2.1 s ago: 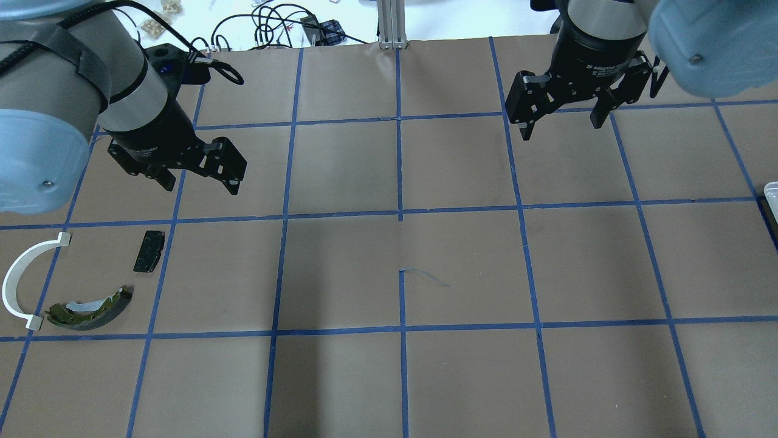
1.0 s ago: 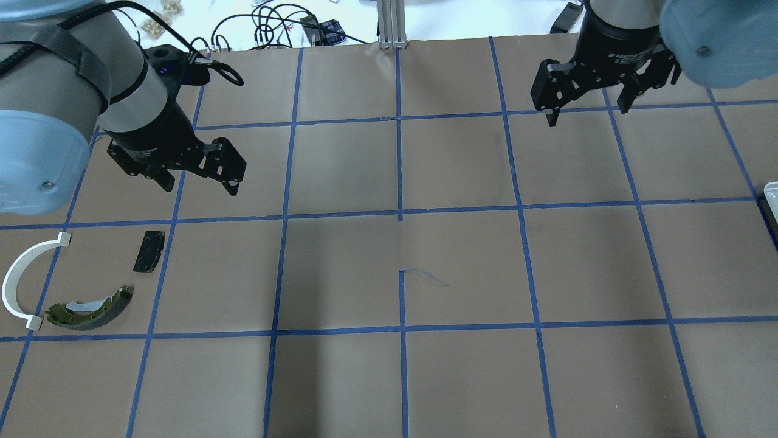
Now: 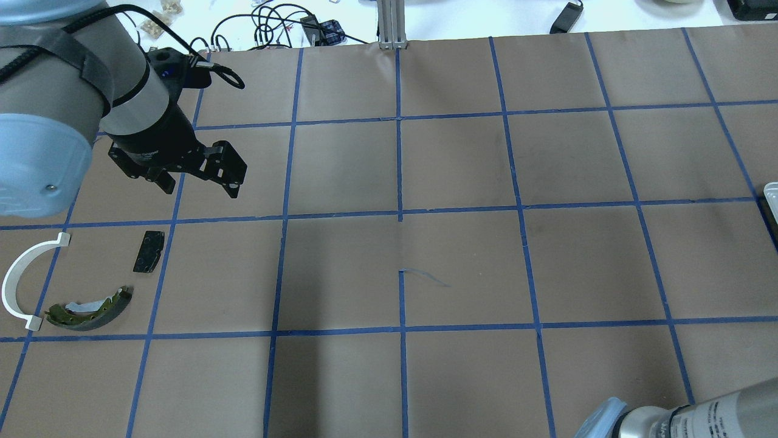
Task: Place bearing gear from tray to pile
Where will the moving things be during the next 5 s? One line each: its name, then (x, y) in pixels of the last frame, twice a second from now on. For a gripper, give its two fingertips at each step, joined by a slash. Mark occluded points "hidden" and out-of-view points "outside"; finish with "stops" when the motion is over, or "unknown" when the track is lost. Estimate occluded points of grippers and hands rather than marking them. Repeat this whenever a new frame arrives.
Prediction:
robot's left gripper: (176, 189)/(235, 192) (176, 190)/(234, 193) (175, 189)/(233, 193) (163, 190)/(223, 195) (170, 191)/(229, 195) (176, 189)/(234, 192) (179, 192)/(236, 195) (188, 187)/(245, 187) stops
robot's right gripper: outside outside outside outside outside outside outside outside outside outside (708, 158)/(723, 156)

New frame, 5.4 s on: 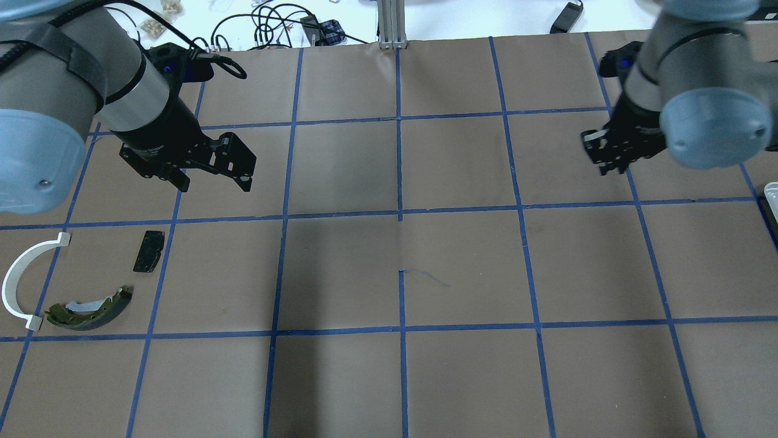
small black bearing gear: (611, 165) (489, 211) (420, 234) (386, 245) (383, 247) (383, 247) (383, 247) (383, 247) (383, 247) (383, 247) (376, 244)
robot's left gripper: (191, 187)/(248, 186) (192, 186)/(248, 186) (191, 186)/(246, 185) (190, 188)/(245, 186) (198, 189)/(252, 186) (259, 193)/(309, 192) (322, 208)/(367, 213) (347, 220)/(388, 227) (360, 235)/(394, 242) (363, 247)/(390, 254) (370, 247)/(384, 251)
robot's right gripper: (586, 176)/(601, 174) (461, 227)/(474, 228) (401, 244)/(413, 245) (383, 246)/(399, 247) (442, 197)/(489, 198) (636, 185)/(690, 184) outside outside outside outside outside

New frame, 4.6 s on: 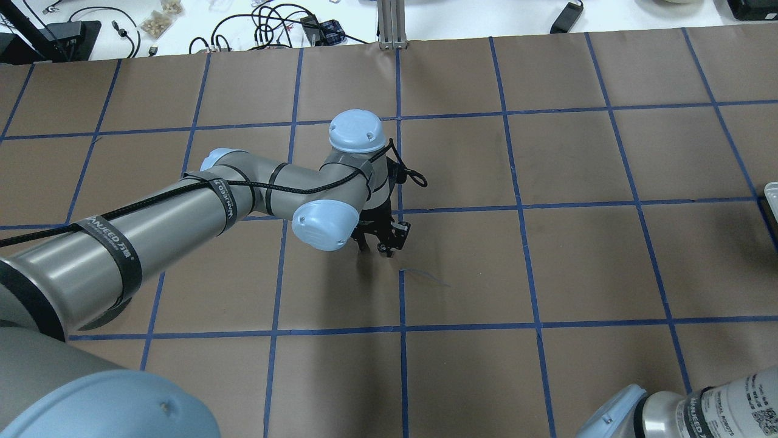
small black bearing gear: (383, 247) (374, 243) (344, 222) (241, 183) (161, 189) (124, 212) (108, 235) (115, 250) stops
small black bearing gear: hidden hidden hidden hidden hidden hidden (615, 234) hidden hidden hidden (391, 273)
robot's left gripper: (364, 247)/(389, 254) (371, 247)/(383, 250) (343, 225)/(354, 227) (241, 185)/(252, 187) (140, 190)/(152, 191) (103, 214)/(114, 215) (104, 239)/(116, 240) (109, 252)/(120, 253) (99, 250)/(125, 251) (88, 215)/(132, 218) (127, 177)/(173, 178)
robot's right gripper: outside outside outside outside outside outside (618, 229)/(626, 229) (462, 266)/(469, 267) (377, 274)/(383, 276) (370, 264)/(379, 265) (400, 219)/(445, 224)

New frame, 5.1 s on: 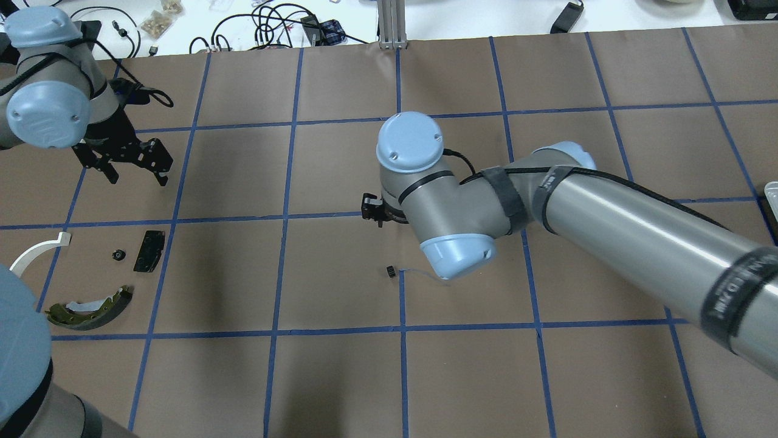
small black bearing gear: (391, 273) (391, 273) (391, 273) (391, 273) (391, 273) (391, 273) (391, 273) (380, 262) (369, 250) (312, 225) (198, 196)
robot's left gripper: (138, 172)/(184, 174) (218, 174)/(264, 172) (295, 194)/(340, 186) (352, 225)/(396, 215) (365, 255)/(408, 247) (369, 267)/(407, 260) (374, 276)/(404, 270) (378, 276)/(399, 271) (382, 267)/(389, 265) (321, 224)/(328, 223) (197, 196)/(204, 196)
robot's right gripper: (417, 211)/(464, 215) (532, 175)/(589, 177) (568, 134)/(635, 138) (544, 146)/(612, 146) (530, 166)/(596, 163) (538, 166)/(603, 163) (529, 156)/(593, 153) (527, 156)/(591, 154) (530, 155)/(594, 149) (537, 150)/(602, 142) (540, 151)/(606, 143)

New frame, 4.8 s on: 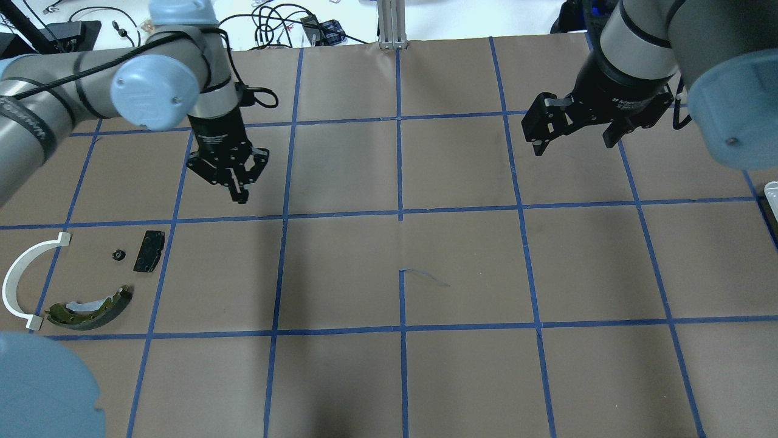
small black bearing gear: (239, 197) (125, 198) (70, 214) (73, 224) (84, 232) (92, 240) (98, 247) (103, 251) (107, 255) stops
robot's left gripper: (241, 200)/(248, 200) (116, 200)/(124, 200) (65, 218)/(72, 218) (75, 231)/(82, 231) (85, 237)/(91, 238) (93, 247)/(99, 247) (97, 252)/(103, 252) (98, 253)/(105, 253) (92, 253)/(113, 253) (67, 216)/(109, 215) (94, 133)/(142, 135)

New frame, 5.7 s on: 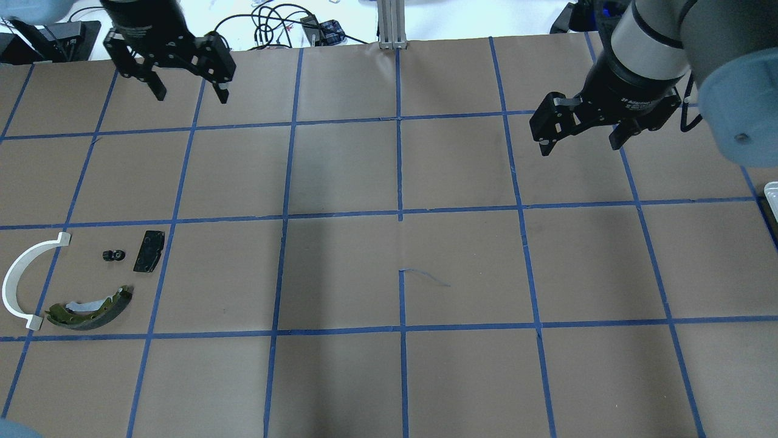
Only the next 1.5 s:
robot's left gripper: (163, 98)/(220, 100) (212, 130)/(271, 130) (197, 158)/(258, 159) (166, 176)/(228, 174)

